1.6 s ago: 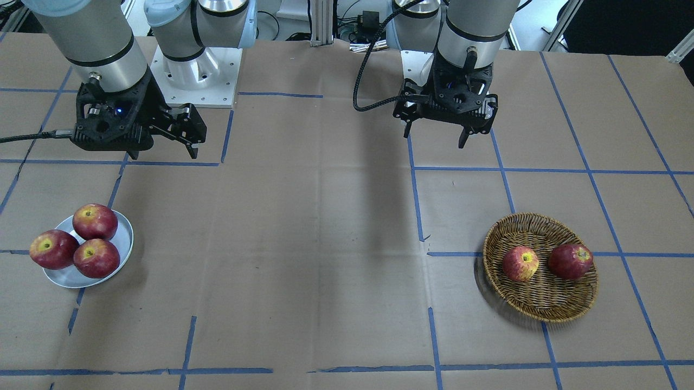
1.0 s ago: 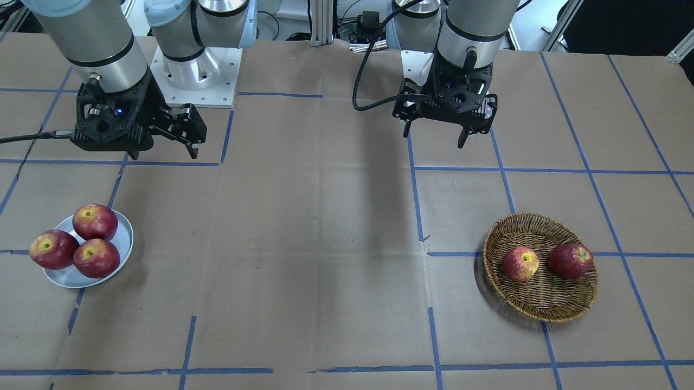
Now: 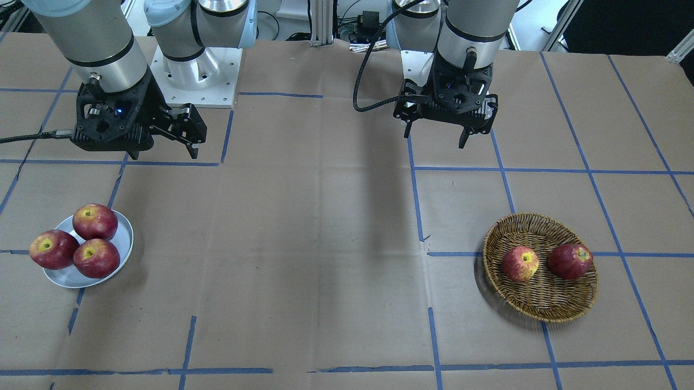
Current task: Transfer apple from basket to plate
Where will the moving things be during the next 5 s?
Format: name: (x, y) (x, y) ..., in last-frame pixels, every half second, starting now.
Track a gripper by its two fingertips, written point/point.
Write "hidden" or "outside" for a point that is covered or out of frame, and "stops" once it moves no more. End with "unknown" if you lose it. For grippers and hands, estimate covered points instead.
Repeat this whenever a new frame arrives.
red-yellow apple: (520, 263) (520, 263) (520, 263) (520, 263) (520, 263) (520, 263) (520, 263) (479, 255) (435, 246) (392, 238) (364, 240)
robot's left gripper: (457, 145)/(408, 135) (457, 138)/(408, 129) (461, 130)/(412, 121) (504, 176)/(458, 163) (541, 253)/(499, 237) (548, 274)/(508, 259) (538, 275)/(502, 260) (530, 272)/(507, 262) (489, 256)/(464, 249) (400, 242)/(376, 238) (335, 245)/(313, 241)

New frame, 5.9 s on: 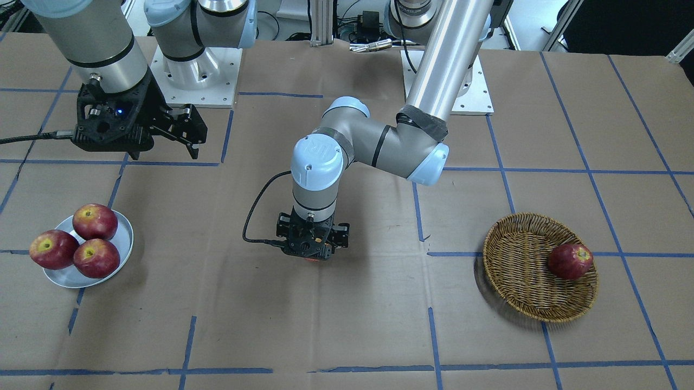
red-yellow apple: (313, 244) (313, 244) (313, 244) (313, 244) (313, 244) hidden hidden hidden hidden (231, 219) (181, 220)
robot's left gripper: (330, 248)/(297, 243) (338, 236)/(296, 229) (404, 195)/(356, 184) (477, 131)/(425, 120) (484, 122)/(433, 112) (484, 124)/(433, 114) stops
robot's right gripper: (194, 154)/(140, 154) (193, 153)/(140, 154) (194, 153)/(140, 154) (209, 162)/(156, 161) (285, 195)/(237, 194) (330, 228)/(288, 225) (336, 244)/(297, 242) (334, 249)/(297, 247) (325, 249)/(301, 246) (274, 227)/(247, 224) (169, 211)/(139, 210)

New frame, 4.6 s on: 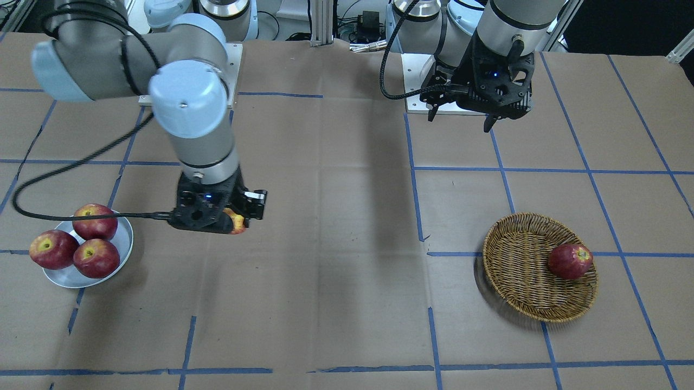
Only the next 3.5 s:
red-yellow apple: (231, 219) (167, 220) (102, 222) (47, 224) (59, 228) (67, 230) stops
robot's right gripper: (251, 223)/(223, 220) (144, 210)/(114, 208) (71, 214)/(41, 214) (78, 231)/(50, 232) (82, 234)/(55, 235) (76, 237)/(31, 238) (62, 218)/(9, 219) (118, 167)/(64, 168)

